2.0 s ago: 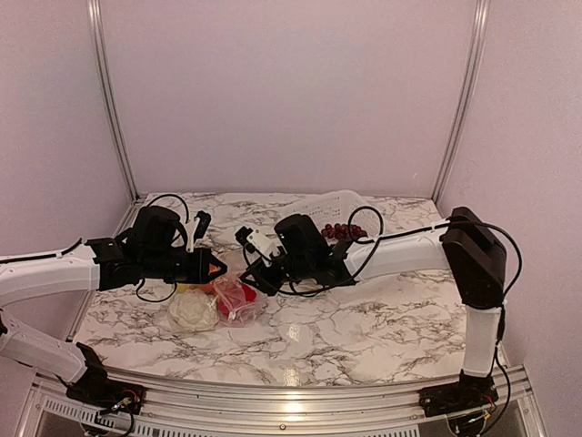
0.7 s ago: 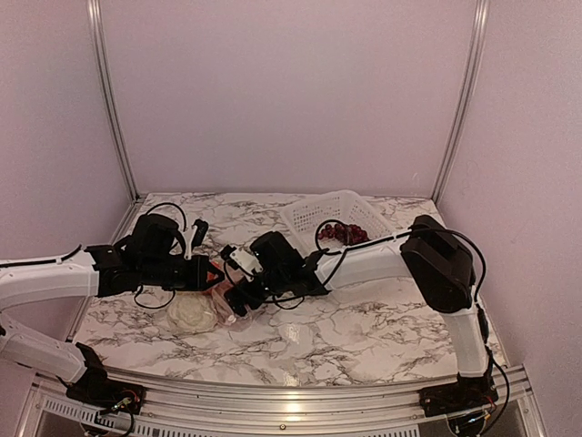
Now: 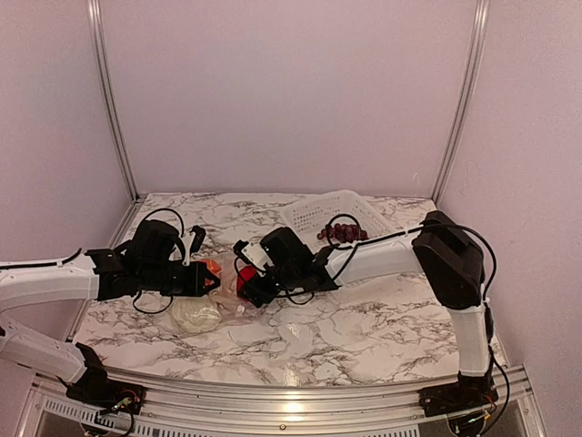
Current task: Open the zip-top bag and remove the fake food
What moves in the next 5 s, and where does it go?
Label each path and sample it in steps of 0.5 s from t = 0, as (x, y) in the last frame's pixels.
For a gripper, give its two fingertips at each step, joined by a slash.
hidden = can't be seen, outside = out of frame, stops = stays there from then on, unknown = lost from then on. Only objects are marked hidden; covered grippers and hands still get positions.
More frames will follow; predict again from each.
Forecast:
clear zip-top bag: (216, 293) (219, 290) (221, 289) (223, 288) (223, 288) (223, 287) (220, 282) (216, 281) (215, 283) (213, 287) (210, 287)
red bell pepper: (248, 282) (275, 265) (307, 244) (339, 224) (332, 247) (329, 248) (329, 248) (329, 248) (329, 248) hidden hidden
robot's left gripper: (219, 282)/(219, 282) (223, 275)/(223, 275) (224, 272)/(224, 272) (226, 268)/(226, 268) (225, 267)/(225, 267) (227, 265)/(227, 265) (228, 250)/(228, 250) (227, 243)/(227, 243) (228, 247)/(228, 247) (233, 247)/(233, 247) (236, 246)/(236, 246)
robot's right gripper: (242, 291)/(260, 274) (243, 283)/(258, 264) (284, 233)/(302, 221) (329, 227)/(349, 221) (323, 228)/(348, 218) (310, 178)/(330, 172) (245, 243)/(254, 240) (235, 270)/(240, 270) (226, 270)/(232, 269) (212, 272)/(221, 273) (209, 269)/(219, 270)

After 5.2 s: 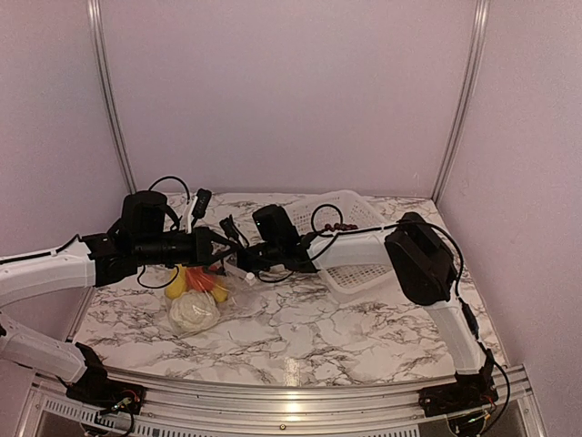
clear zip-top bag: (209, 287) (206, 293) (212, 287) (219, 281) (221, 278) (234, 273) (241, 270) (243, 270) (244, 269) (242, 272) (240, 273)
red bell pepper: hidden (329, 248) (329, 248) (329, 248) (329, 248) (329, 248) (337, 245) (346, 243) stops
small orange pumpkin: (200, 277) (205, 280) (227, 261) (249, 243) (286, 214) (343, 223) (380, 231) (386, 228) (383, 229) (376, 250) (371, 266)
yellow corn cob: (216, 288) (212, 288) (213, 285) (214, 282) (215, 280) (231, 275) (239, 272) stops
white cauliflower: (194, 310) (193, 310) (193, 308) (194, 307) (198, 303) (213, 298) (220, 295) stops
yellow oval fake food: (176, 281) (175, 284) (177, 282) (179, 279) (184, 276) (200, 270) (207, 268) stops
white perforated basket: (349, 243) (349, 243) (349, 243) (349, 243) (349, 243) (349, 243) (357, 241) (366, 239) stops
purple grape bunch: (348, 239) (348, 239) (348, 239) (348, 239) (348, 239) (348, 239) (355, 238) (364, 237) stops
robot's left gripper: (237, 247)/(237, 247) (234, 260)/(234, 260) (222, 253)/(222, 253) (235, 236)/(235, 236) (259, 218)/(259, 218) (279, 213)/(279, 213) (285, 211)/(285, 211) (284, 214)/(284, 214) (282, 212)/(282, 212) (281, 213)/(281, 213) (276, 218)/(276, 218)
robot's right gripper: (204, 268)/(219, 271) (198, 272)/(214, 274) (207, 270)/(217, 270) (247, 241)/(258, 242) (288, 211)/(298, 213) (356, 217)/(368, 220) (377, 229)/(388, 233) (380, 232)/(402, 238) (357, 191)/(382, 195) (319, 204)/(332, 204) (268, 239)/(274, 239)

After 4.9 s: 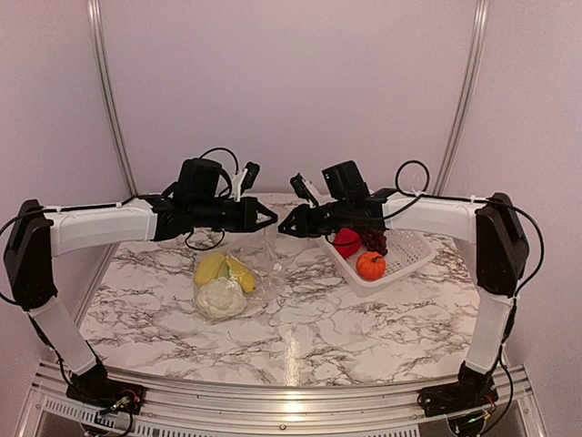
clear zip-top bag: (240, 273) (240, 276) (241, 279) (241, 281) (242, 280) (243, 279) (244, 277) (245, 272) (251, 268) stops
yellow corn cob: (240, 274) (240, 274) (240, 275) (240, 275) (246, 271) (252, 267) (261, 264) (306, 259) (362, 234) (391, 243) (396, 260)
yellow oval fake food: (208, 269) (208, 269) (207, 269) (207, 269) (211, 267) (216, 264) (219, 262) (212, 261) stops
robot's left gripper: (277, 218)/(277, 218) (264, 227)/(264, 227) (201, 224)/(216, 213) (182, 281)/(199, 271) (211, 281)/(215, 279) (218, 278)/(218, 278) (208, 275)/(208, 275) (199, 274)/(199, 274) stops
robot's right gripper: (278, 229)/(284, 229) (257, 266)/(264, 267) (253, 277)/(267, 277) (247, 269)/(261, 269) (234, 269)/(250, 267) (253, 280)/(267, 275) (264, 273)/(274, 270) (304, 265)/(314, 264) (362, 227)/(371, 229) (384, 239)/(405, 241) (343, 231)/(355, 231)

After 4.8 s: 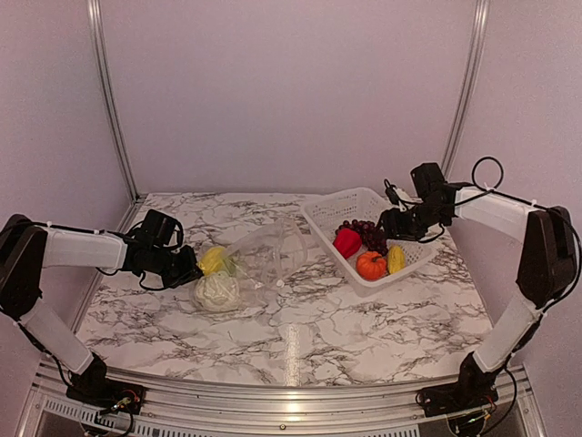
clear zip-top bag: (251, 268) (251, 269) (245, 274) (237, 278) (241, 278) (245, 274) (238, 278) (234, 276) (236, 277) (243, 278) (250, 271)
white cauliflower: (217, 289) (219, 289) (224, 287) (228, 287) (229, 288) (230, 287) (229, 288) (226, 287) (228, 289) (235, 290) (249, 282)
yellow oval fake food: (211, 260) (214, 260) (219, 258) (227, 257) (229, 258) (230, 258) (232, 259) (231, 260) (232, 263) (238, 264) (237, 259)
robot's left gripper: (202, 274)/(202, 274) (204, 272)/(204, 272) (209, 269)/(209, 269) (217, 267)/(217, 267) (218, 267)/(218, 267) (219, 268)/(219, 268) (221, 267)/(221, 267) (222, 267)/(222, 267) (223, 266)/(223, 266) (222, 269)/(222, 269) (214, 269)/(214, 269)
robot's right gripper: (373, 235)/(390, 236) (307, 243)/(316, 242) (268, 265)/(275, 264) (245, 282)/(252, 282) (243, 277)/(247, 278) (254, 267)/(259, 266) (240, 277)/(251, 275) (231, 278)/(244, 277) (231, 284)/(235, 284) (247, 281)/(248, 281) (262, 269)/(263, 269)

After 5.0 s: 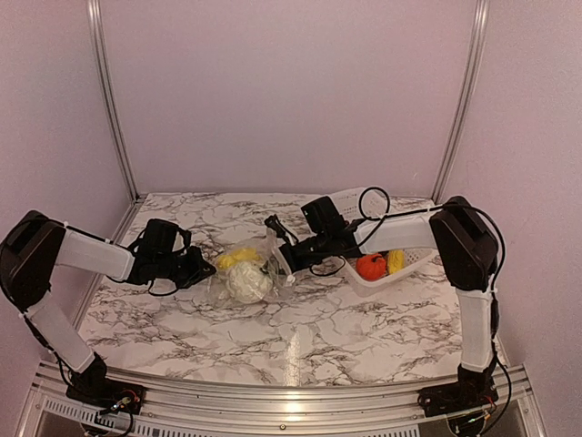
white cauliflower: (250, 281) (246, 278) (242, 276) (242, 284) (241, 287) (239, 288) (248, 289) (257, 280) (261, 272) (247, 284) (243, 286)
yellow oval fake food: (237, 259) (238, 252) (240, 251) (241, 256) (240, 257) (238, 257) (242, 260) (248, 259) (251, 259) (235, 259) (233, 259)
robot's left gripper: (214, 270)/(214, 270) (211, 266)/(217, 263) (197, 280)/(215, 266) (214, 287)/(216, 286) (218, 285)/(218, 285) (219, 284)/(219, 284) (214, 287)/(214, 287) (208, 280)/(208, 280) (205, 277)/(205, 277) (198, 282)/(198, 282) (198, 282)/(198, 282)
robot's right gripper: (263, 269)/(264, 269) (259, 267)/(260, 267) (256, 266)/(257, 266) (252, 272)/(261, 273) (249, 270)/(259, 270) (238, 275)/(247, 275) (257, 275)/(258, 275) (269, 267)/(269, 267) (269, 261)/(270, 261) (253, 270)/(264, 269) (242, 284)/(261, 273)

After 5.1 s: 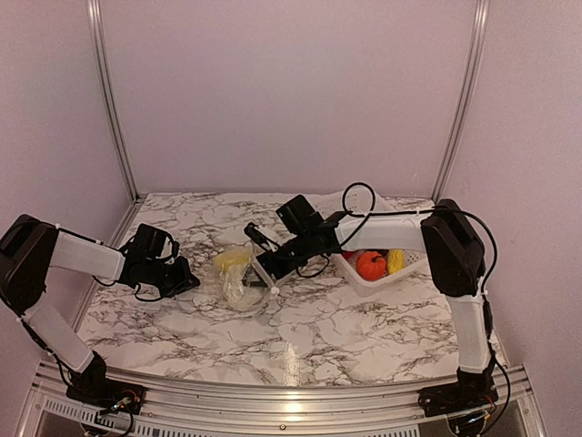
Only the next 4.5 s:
red bell pepper: (346, 243) (346, 243) hidden (346, 243) (347, 243) (349, 244) (356, 250) (358, 253) stops
white cauliflower: (243, 286) (243, 288) (260, 281) (295, 257) (343, 214) (346, 218) (336, 223) stops
yellow oval fake food: (233, 259) (231, 259) (229, 259) (221, 256) (217, 255) (218, 255) (216, 260) (213, 266) stops
robot's left gripper: (199, 282)/(199, 282) (200, 285)/(200, 285) (194, 284)/(194, 284) (187, 285)/(187, 285) (186, 286)/(186, 286) (188, 287)/(188, 287) (181, 296)/(183, 294) (167, 281)/(179, 270) (180, 242)/(194, 233) (191, 265)/(204, 258)
robot's right gripper: (243, 284)/(262, 272) (241, 280)/(253, 272) (273, 265)/(276, 264) (297, 248)/(300, 247) (356, 208)/(359, 208) (350, 204)/(365, 207) (345, 201)/(359, 203) (305, 251)/(313, 251) (280, 273)/(286, 273) (261, 281)/(268, 283)

